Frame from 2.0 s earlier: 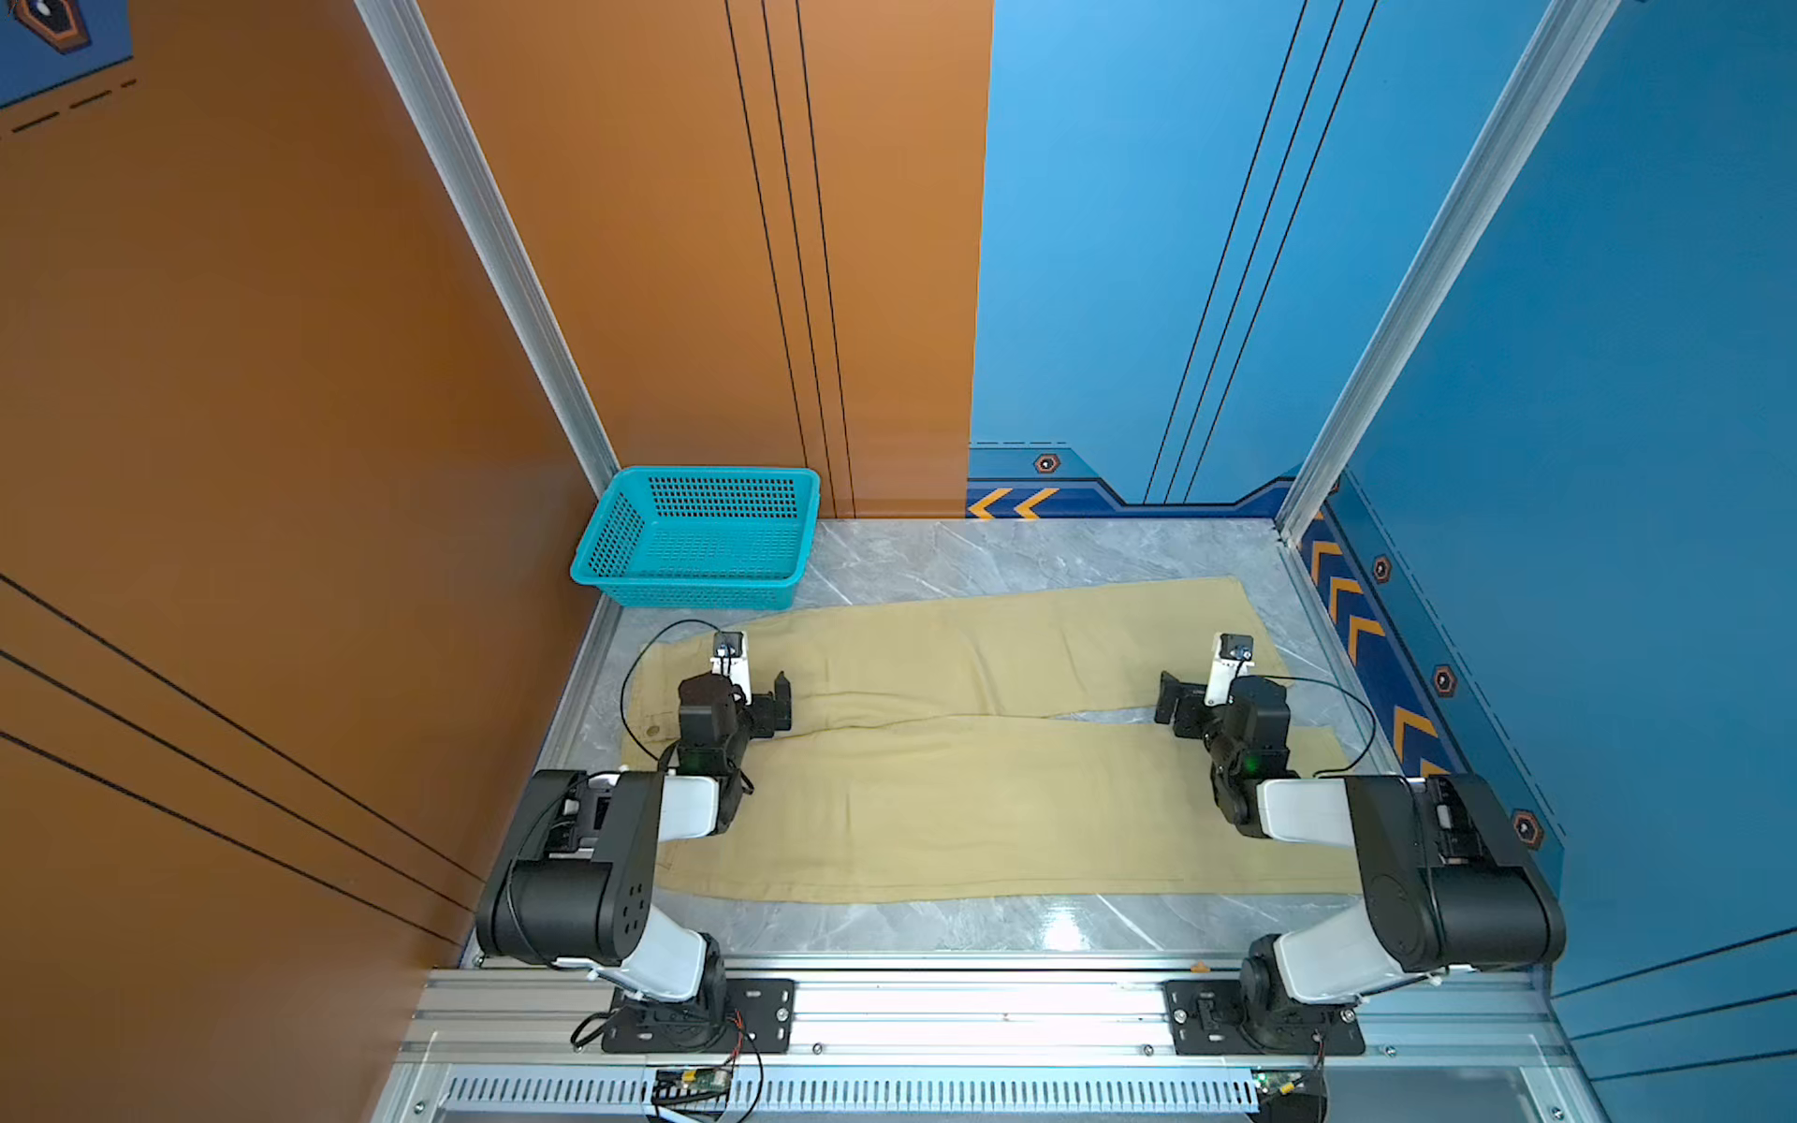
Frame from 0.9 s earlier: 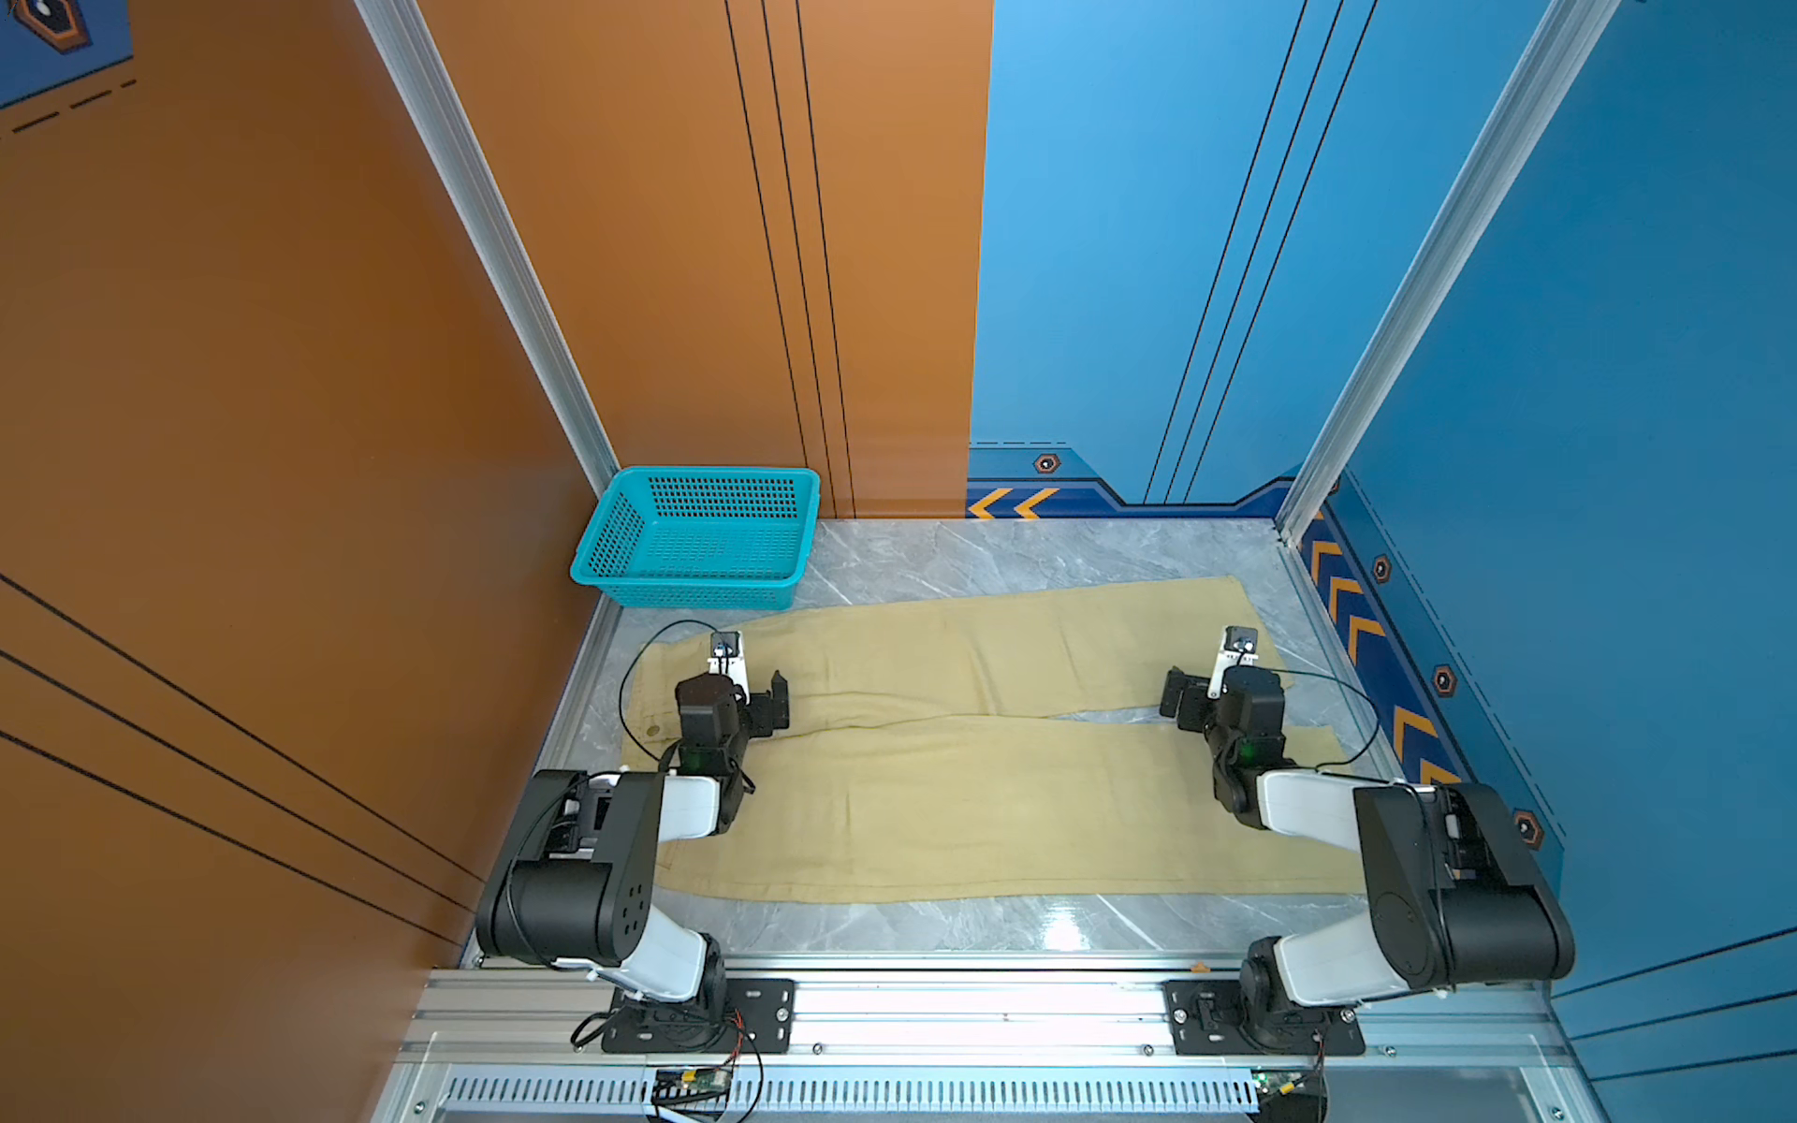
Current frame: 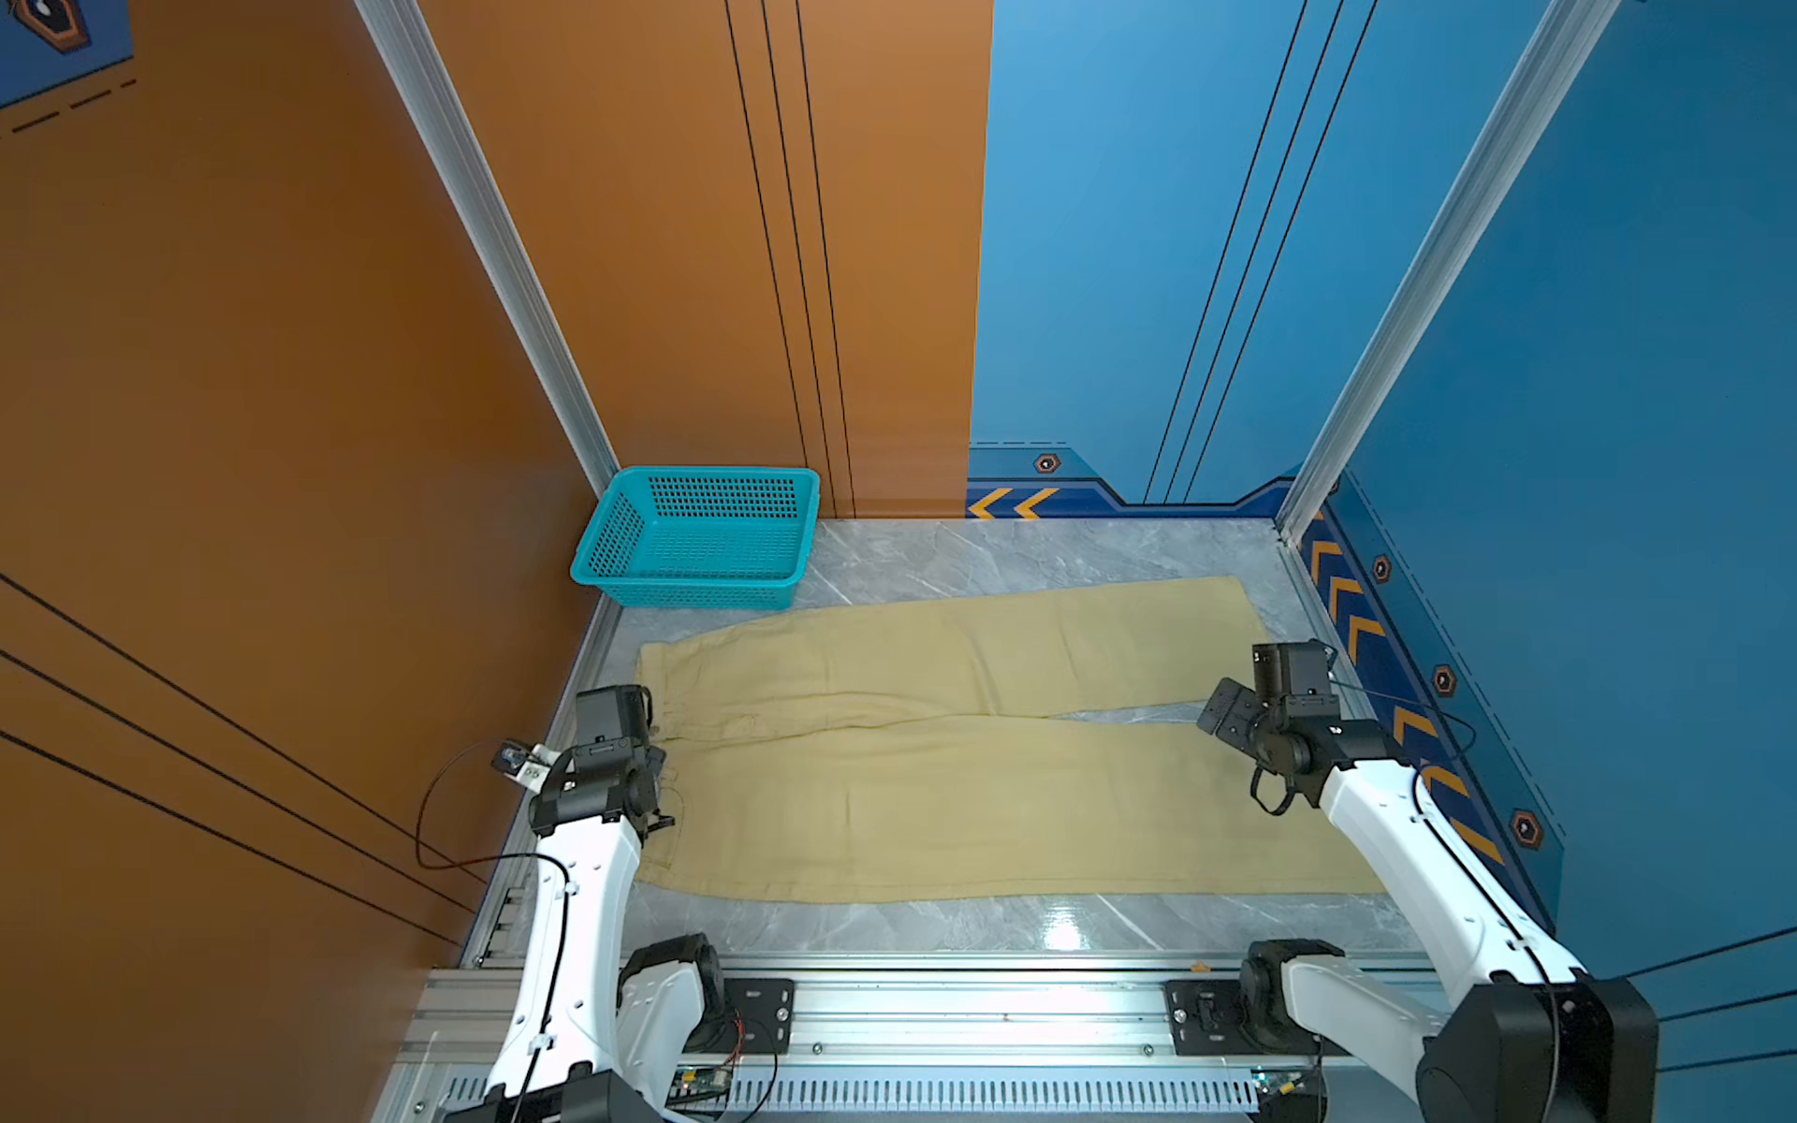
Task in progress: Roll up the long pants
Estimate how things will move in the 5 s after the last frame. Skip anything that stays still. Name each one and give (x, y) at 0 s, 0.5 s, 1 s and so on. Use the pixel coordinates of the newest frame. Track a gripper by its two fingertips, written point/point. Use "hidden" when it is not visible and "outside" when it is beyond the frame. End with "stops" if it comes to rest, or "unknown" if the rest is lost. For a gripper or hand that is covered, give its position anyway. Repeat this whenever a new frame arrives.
robot's left gripper: (580, 836)/(619, 766) (586, 919)/(602, 867) (599, 907)/(619, 857) (613, 880)/(618, 868) (614, 873)/(615, 871) (617, 821)/(618, 818) (613, 793)/(614, 790) stops
robot's right gripper: (1219, 708)/(1292, 748) (1212, 734)/(1284, 777) (1206, 751)/(1278, 794) (1204, 751)/(1275, 794) (1202, 754)/(1272, 797) (1257, 770)/(1315, 833) (1315, 834)/(1359, 908) (1343, 854)/(1382, 928) (1362, 863)/(1388, 909) (1374, 879)/(1377, 883) (1375, 836)/(1377, 840)

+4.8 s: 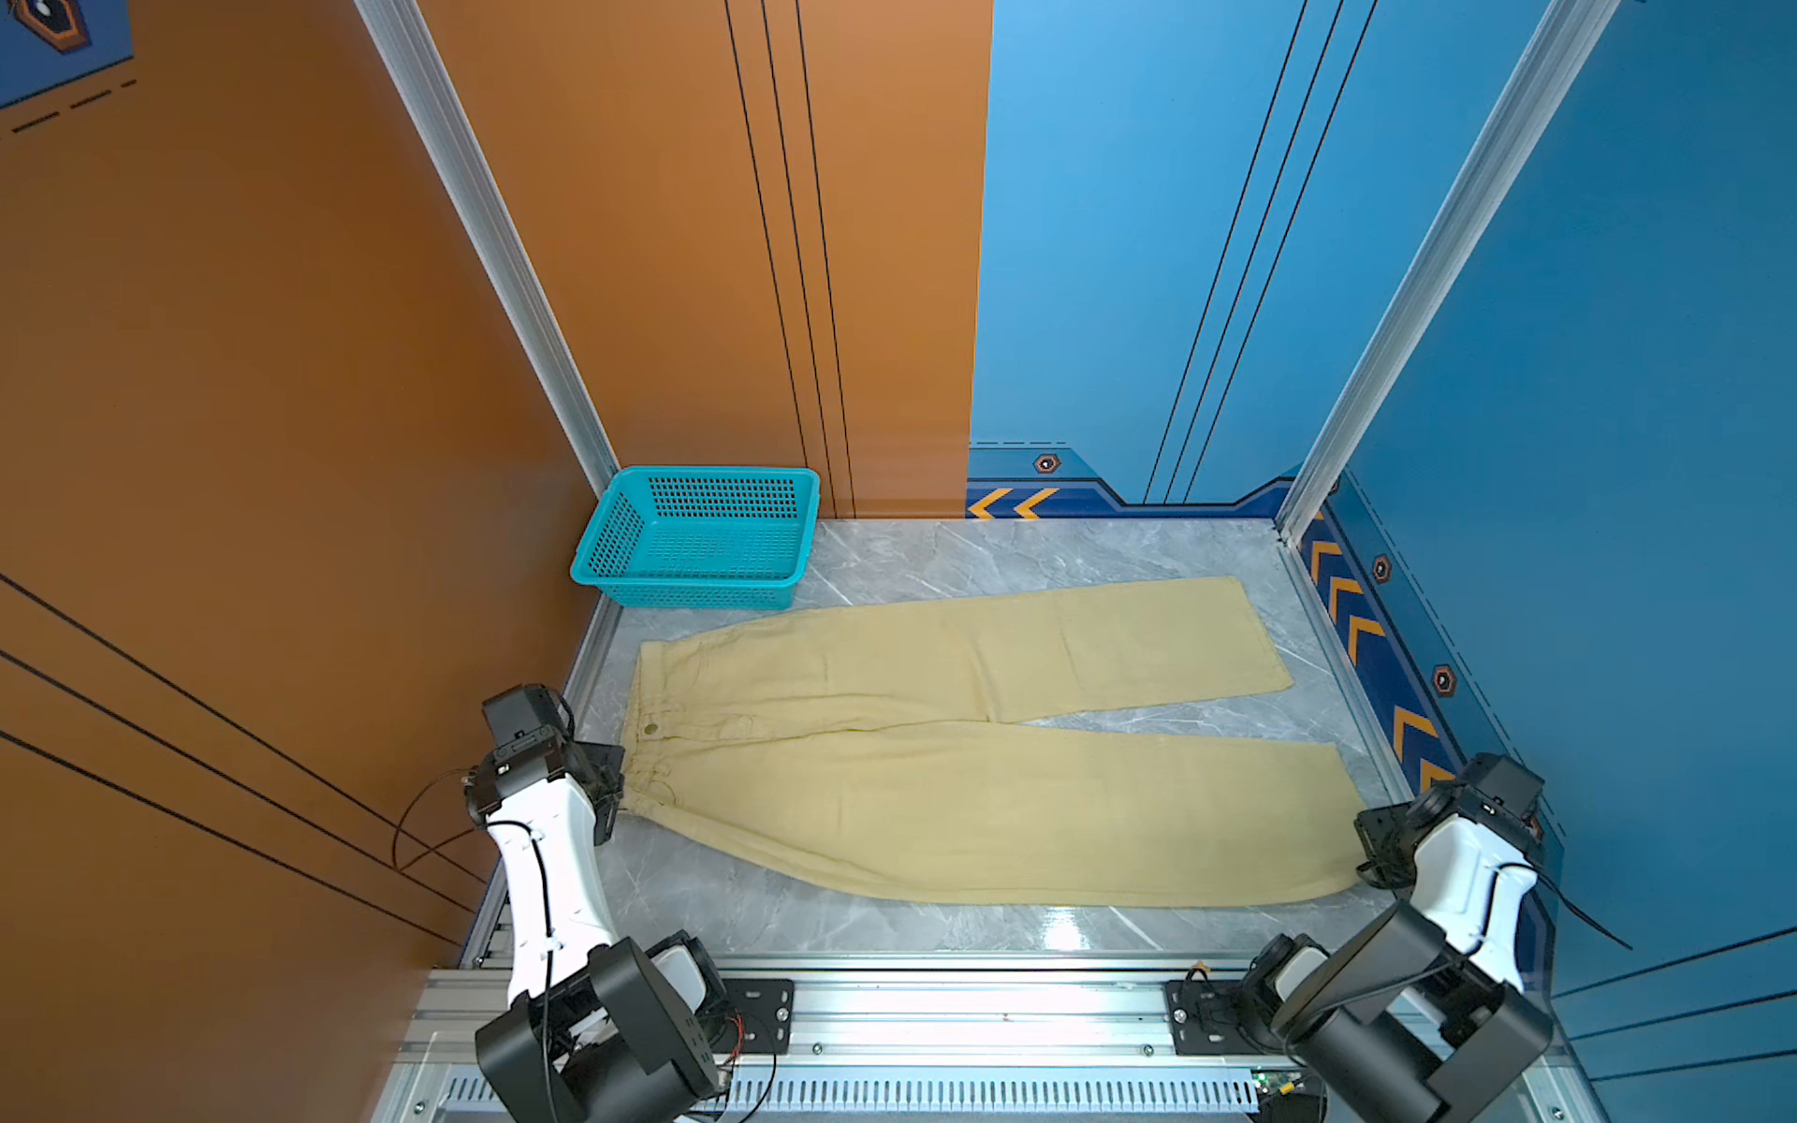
khaki long pants: (997, 747) (997, 743) (997, 739) (996, 715) (983, 699) (985, 704) (970, 687) (951, 668) (945, 668) (946, 667) (961, 665)
robot's left gripper: (604, 796)/(605, 794) (631, 780)/(632, 777) (662, 689)/(663, 687) (611, 644)/(612, 641) (619, 642)/(619, 639) (637, 638)/(637, 636) (606, 654)/(606, 652) (592, 637)/(592, 634) (597, 627)/(598, 625) (587, 623)/(588, 621) (581, 619)/(581, 617)
robot's right gripper: (1378, 858)/(1381, 863) (1350, 825)/(1352, 830) (1301, 771)/(1303, 775) (1321, 723)/(1322, 727) (1353, 667)/(1354, 671) (1341, 634)/(1343, 638) (1313, 615)/(1315, 618) (1312, 575)/(1313, 578) (1293, 580)/(1295, 583) (1311, 594)/(1313, 598) (1364, 574)/(1366, 578)

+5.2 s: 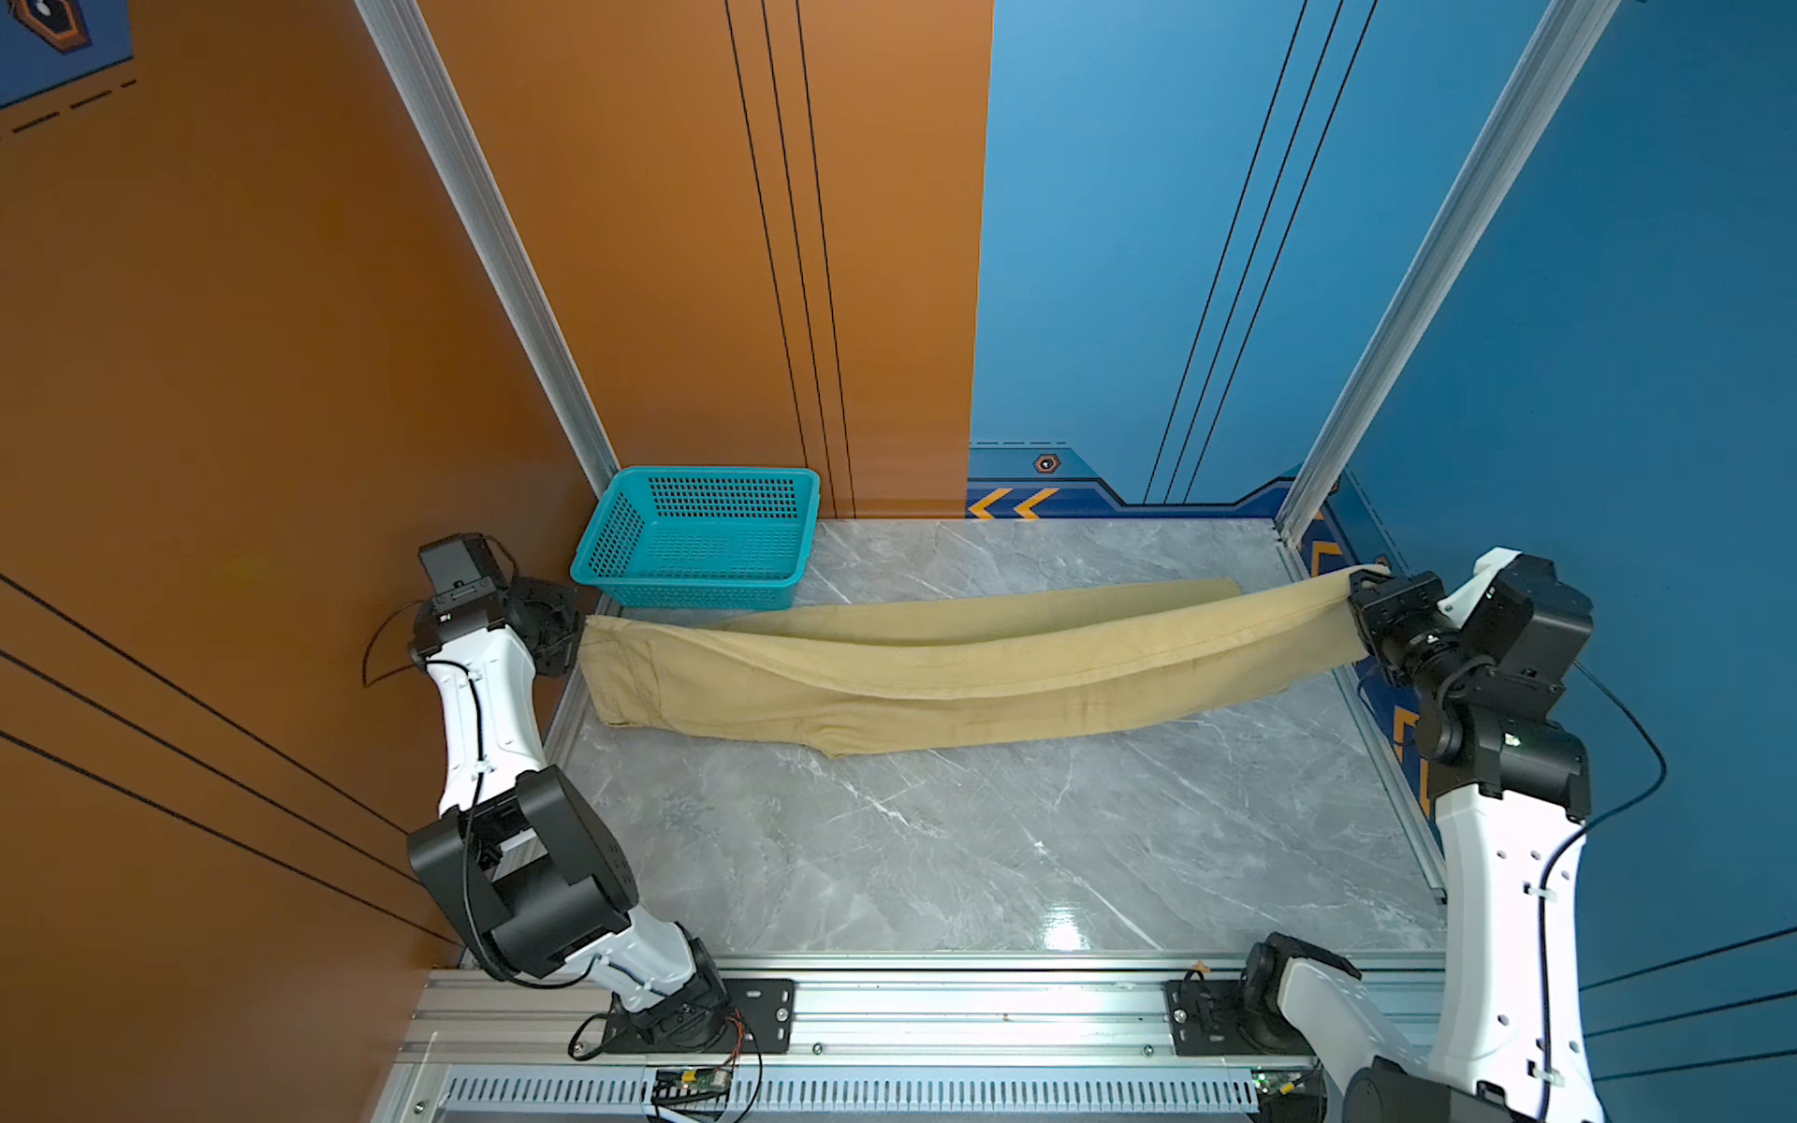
robot's left gripper: (579, 620)/(579, 617) (590, 622)/(590, 620) (593, 622)/(594, 619) (593, 620)/(594, 618) (594, 620)/(595, 617) (592, 621)/(592, 618) (594, 631)/(594, 629) (593, 634)/(594, 632) (598, 643)/(609, 612) (622, 637)/(648, 584) (699, 669)/(731, 622)
robot's right gripper: (1357, 575)/(1358, 579) (1291, 594)/(1293, 598) (1307, 589)/(1309, 593) (1294, 619)/(1296, 623) (1287, 601)/(1289, 604) (1284, 581)/(1286, 584) (1277, 584)/(1279, 587) (1269, 588)/(1271, 591) (1260, 592)/(1262, 595) (1247, 559)/(1281, 609) (1255, 589)/(1297, 640)

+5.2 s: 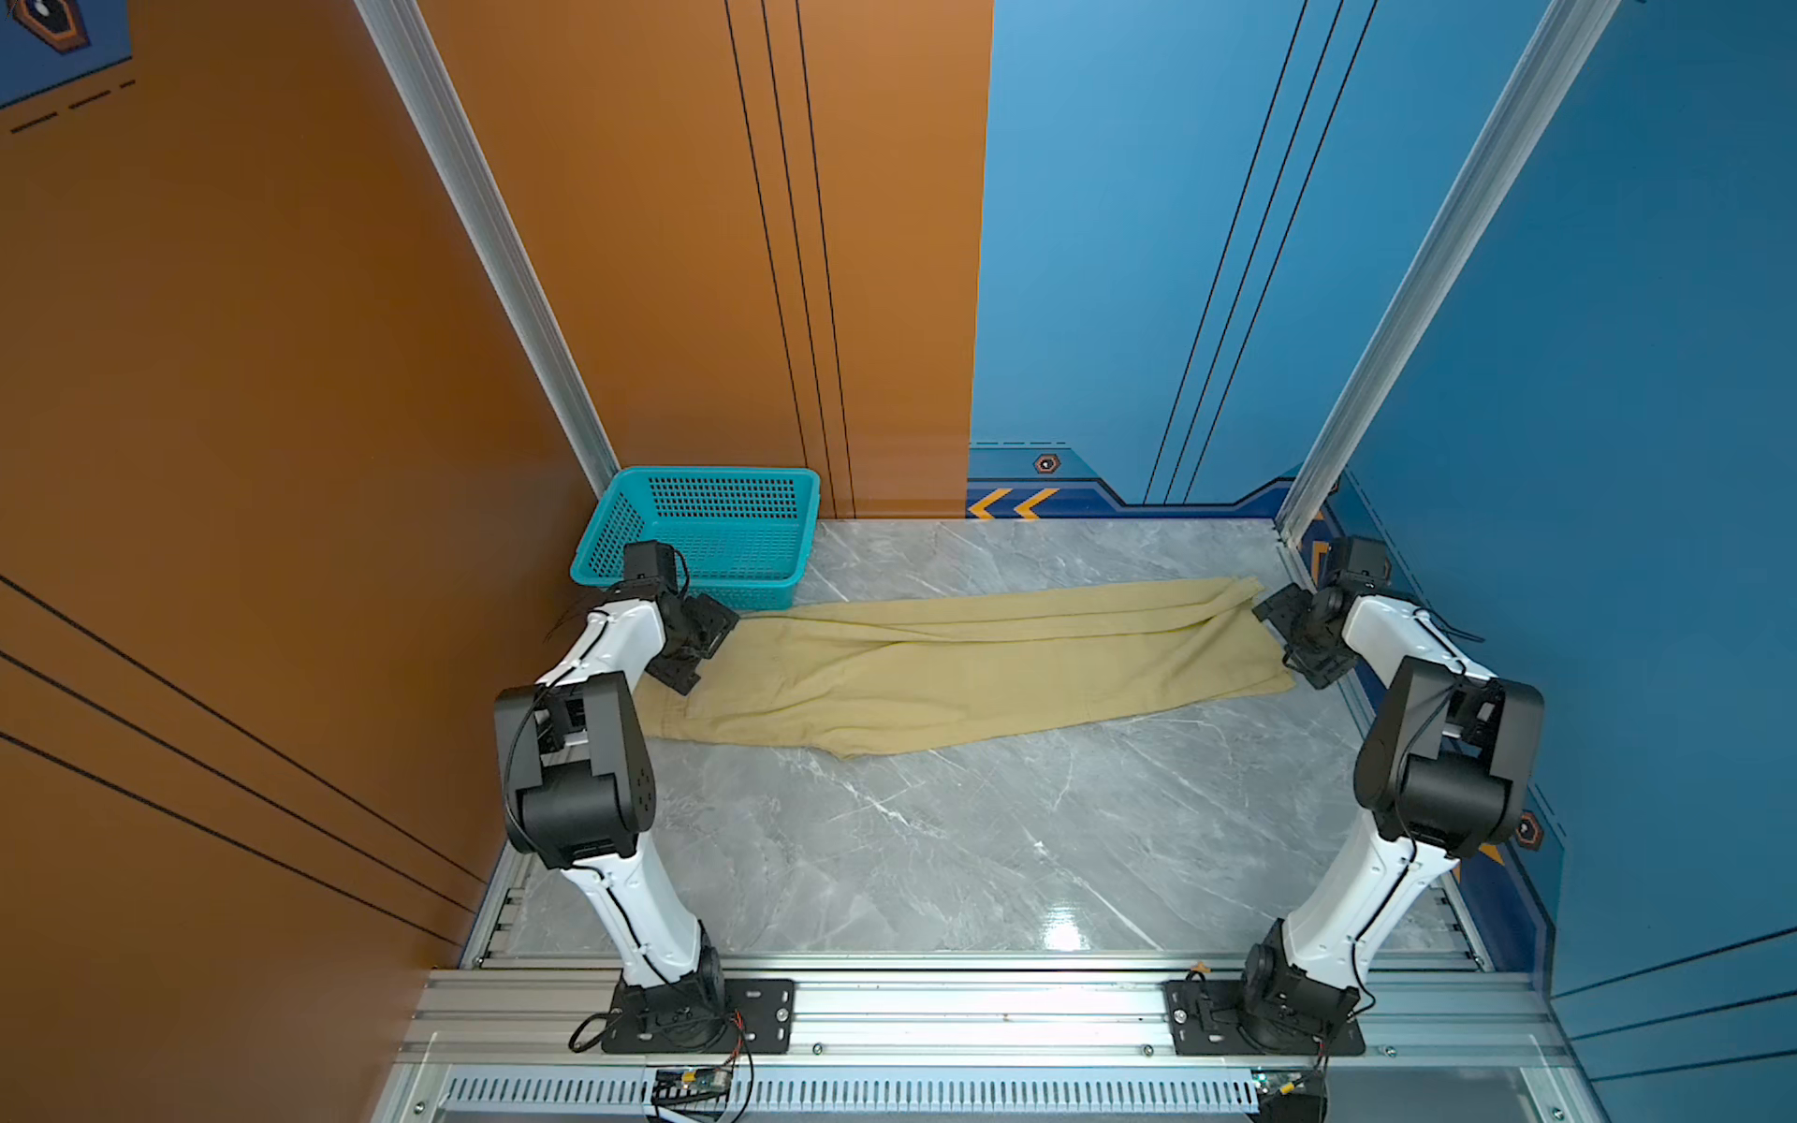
khaki long pants: (949, 668) (949, 668) (949, 668) (954, 672) (966, 713) (976, 742) (984, 747) stops
robot's left gripper: (698, 673)/(730, 627) (695, 676)/(727, 630) (697, 682)/(728, 636) (690, 691)/(720, 644) (681, 725)/(709, 676) (659, 762)/(681, 705) (719, 746)/(749, 694) stops
robot's right gripper: (1266, 618)/(1306, 666) (1281, 653)/(1319, 701) (1272, 650)/(1302, 689) (1282, 681)/(1284, 683) (1325, 737)/(1327, 740) (1362, 771)/(1380, 797) (1299, 705)/(1348, 769) (1238, 679)/(1287, 735) (1177, 683)/(1229, 733) (1155, 689)/(1206, 737) (1152, 698)/(1205, 746)

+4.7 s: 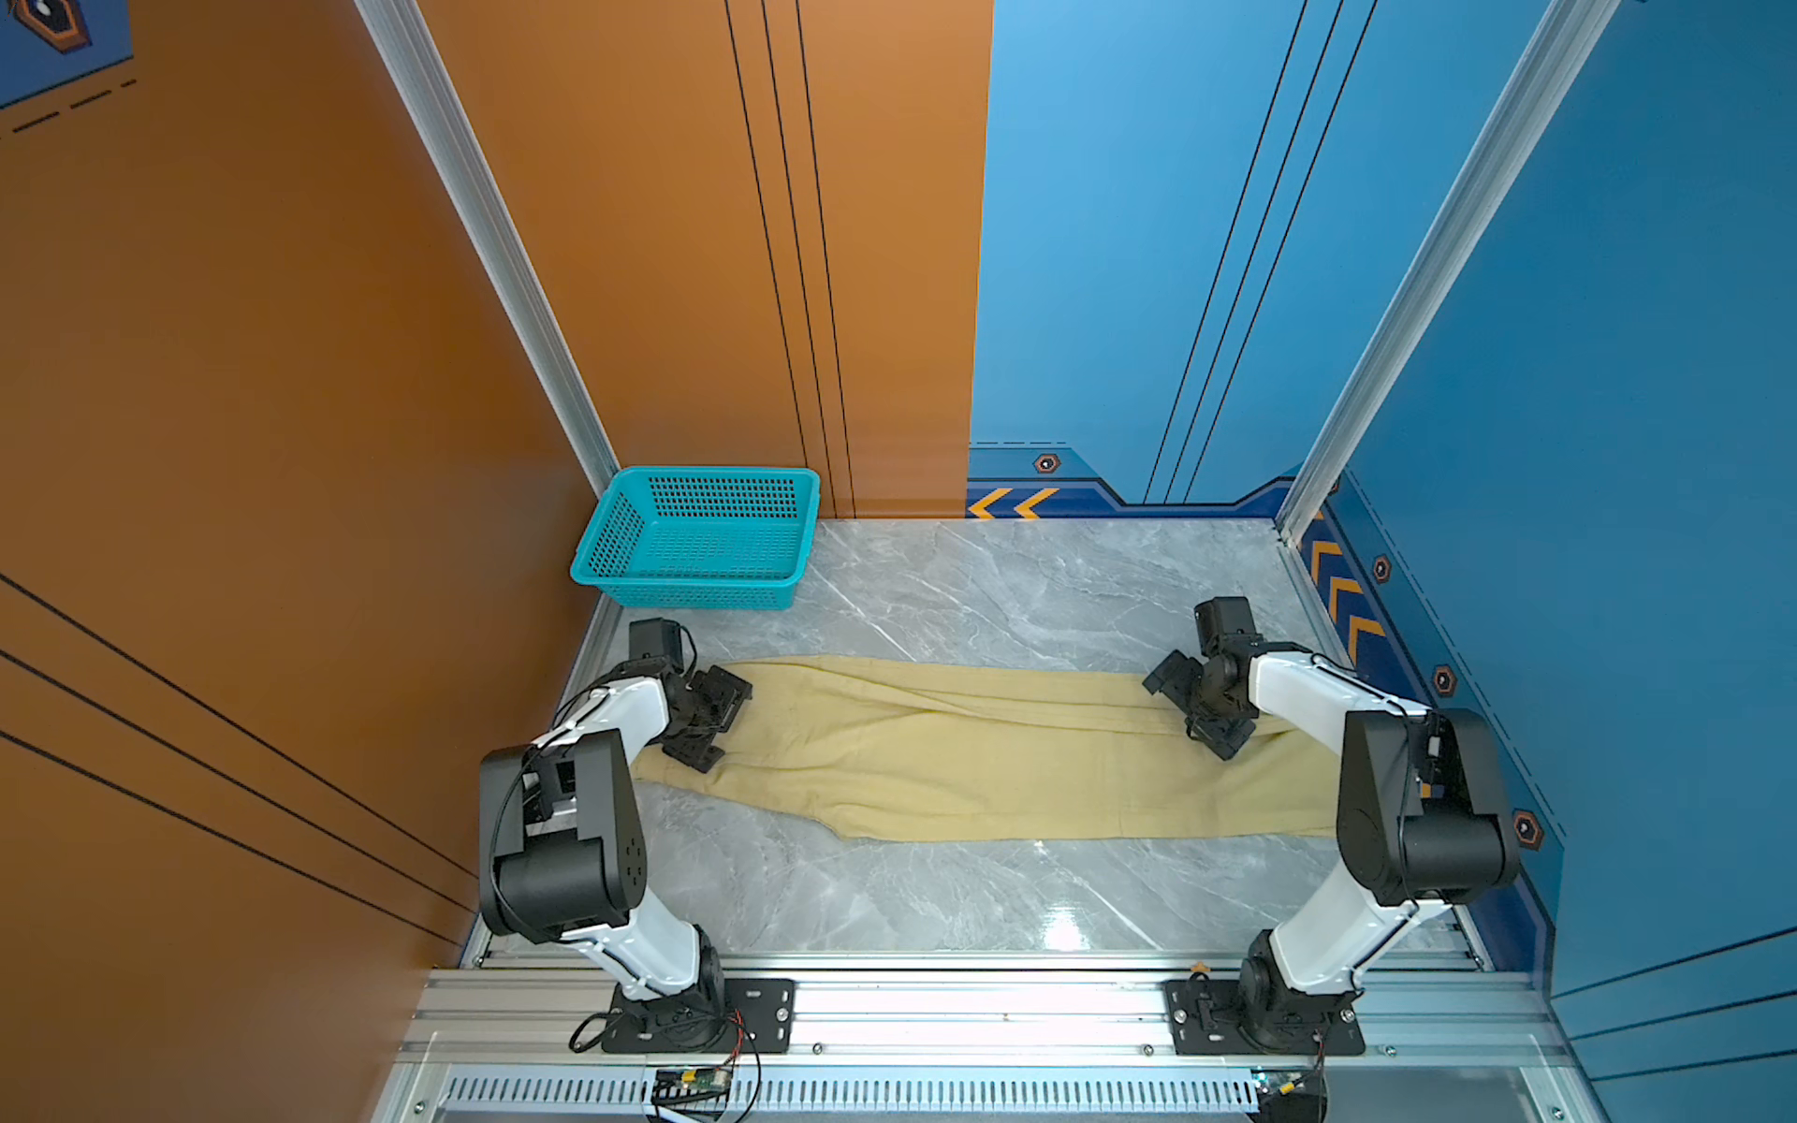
robot's left gripper: (721, 751)/(748, 699) (721, 751)/(747, 699) (720, 752)/(744, 699) (716, 753)/(741, 700) (696, 755)/(717, 701) stops
robot's right gripper: (1154, 691)/(1206, 739) (1148, 690)/(1199, 738) (1136, 648)/(1185, 694) (1149, 601)/(1199, 643) (1265, 653)/(1317, 701) (1273, 722)/(1324, 770) (1290, 712)/(1337, 763) (1286, 717)/(1317, 750) (1300, 749)/(1307, 757) (1345, 770)/(1346, 772) (1394, 761)/(1395, 764)

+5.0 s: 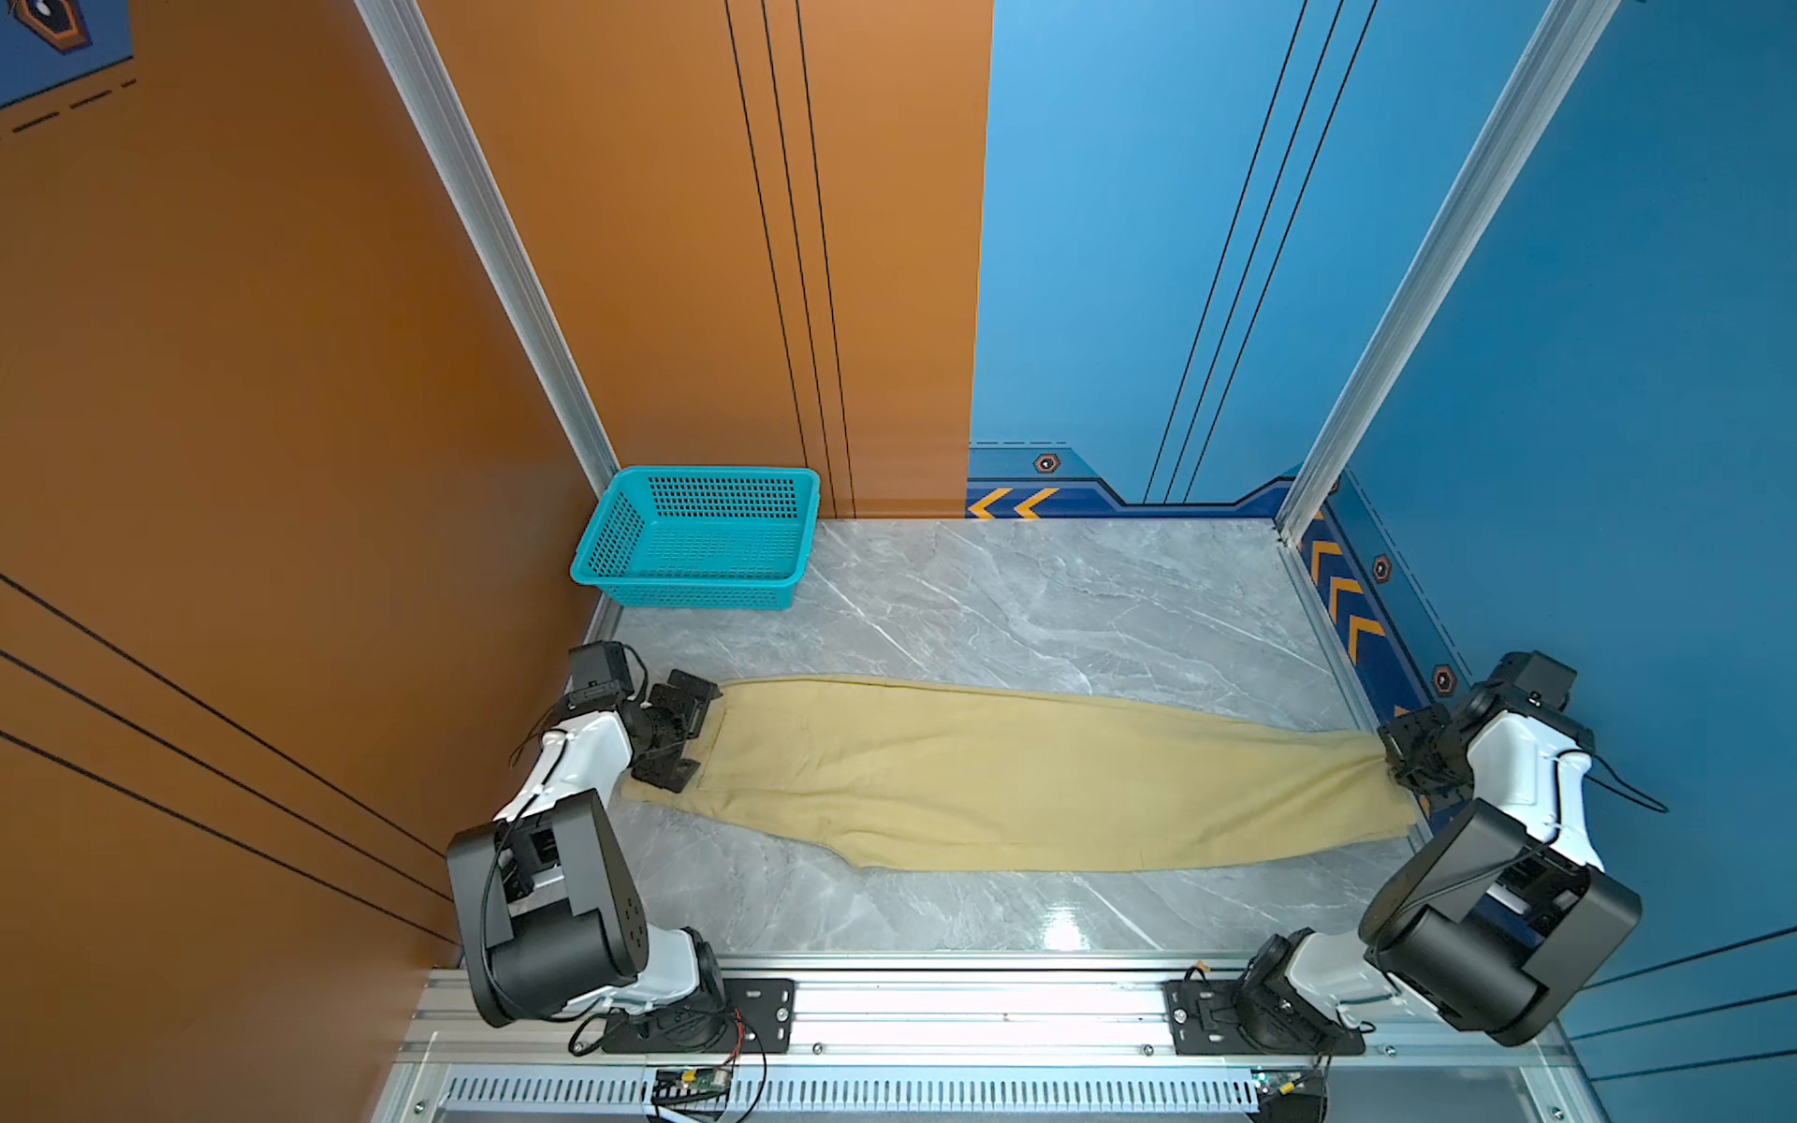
khaki long pants: (1011, 775) (1030, 772) (1045, 747) (997, 744) (974, 749) (958, 756) (953, 758) (945, 758) (932, 759) stops
robot's right gripper: (1394, 761)/(1395, 764) (1418, 712)/(1420, 715) (1359, 577)/(1360, 580) (1105, 569)/(1107, 572) (981, 602)/(983, 603) (929, 653)/(931, 654) (869, 686)/(872, 687) (823, 721)/(826, 722) (799, 733)/(804, 734) (798, 721)/(802, 721) (774, 740)/(779, 741)

